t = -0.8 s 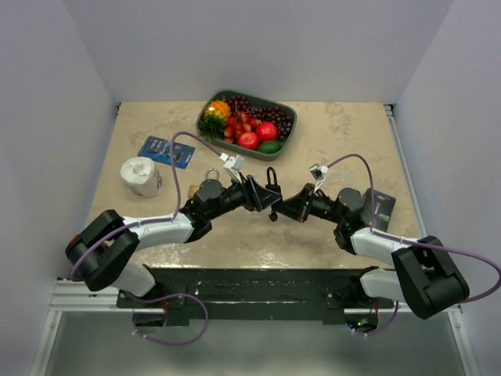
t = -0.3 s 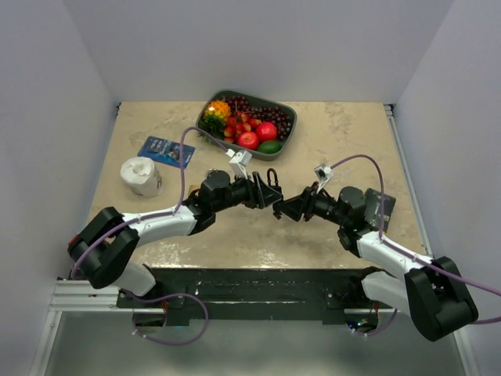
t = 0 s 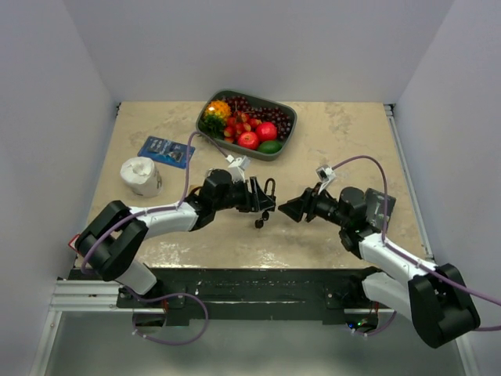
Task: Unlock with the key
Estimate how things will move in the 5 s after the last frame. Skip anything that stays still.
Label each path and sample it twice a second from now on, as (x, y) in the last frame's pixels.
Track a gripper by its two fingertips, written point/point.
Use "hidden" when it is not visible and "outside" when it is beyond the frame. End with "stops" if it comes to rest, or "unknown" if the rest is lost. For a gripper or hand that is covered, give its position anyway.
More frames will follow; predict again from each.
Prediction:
black padlock: (268, 197) (266, 204) (266, 216) (264, 221) (262, 222) (261, 220) (258, 218) (254, 215) (248, 214) (243, 212) (238, 206)
bunch of black-headed keys: (261, 221) (256, 226) (254, 239) (251, 243) (250, 243) (247, 239) (245, 237) (242, 236) (239, 235) (235, 235) (232, 231)
robot's left gripper: (264, 202)/(274, 203) (262, 207)/(270, 211) (264, 222)/(266, 228) (262, 226)/(263, 232) (262, 224)/(260, 230) (259, 221)/(259, 228) (255, 213)/(260, 222) (240, 212)/(252, 221) (232, 218)/(246, 225) (230, 213)/(243, 216) (227, 209)/(241, 211)
robot's right gripper: (279, 206)/(287, 202) (277, 188)/(286, 180) (272, 198)/(276, 185) (270, 212)/(270, 198) (269, 215)/(269, 206) (269, 213)/(270, 205) (270, 210)/(273, 203) (272, 205)/(274, 203) (274, 202)/(277, 200) stops

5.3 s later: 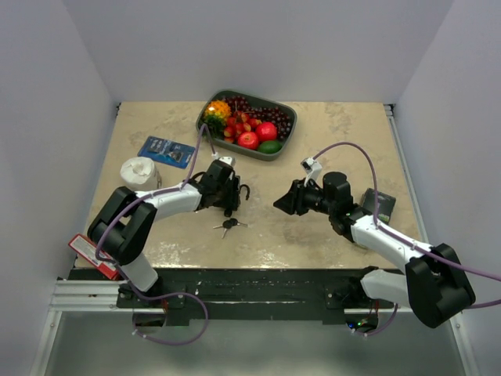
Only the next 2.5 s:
robot's left gripper: (223, 201)/(238, 202) (221, 194)/(236, 194) (221, 194)/(236, 194) (215, 194)/(239, 194) (210, 172)/(235, 173) (164, 151)/(188, 145)
robot's right gripper: (274, 203)/(279, 202) (274, 205)/(280, 203) (274, 206)/(281, 204) (273, 206)/(282, 203) (278, 198)/(290, 196) (306, 174)/(321, 175)

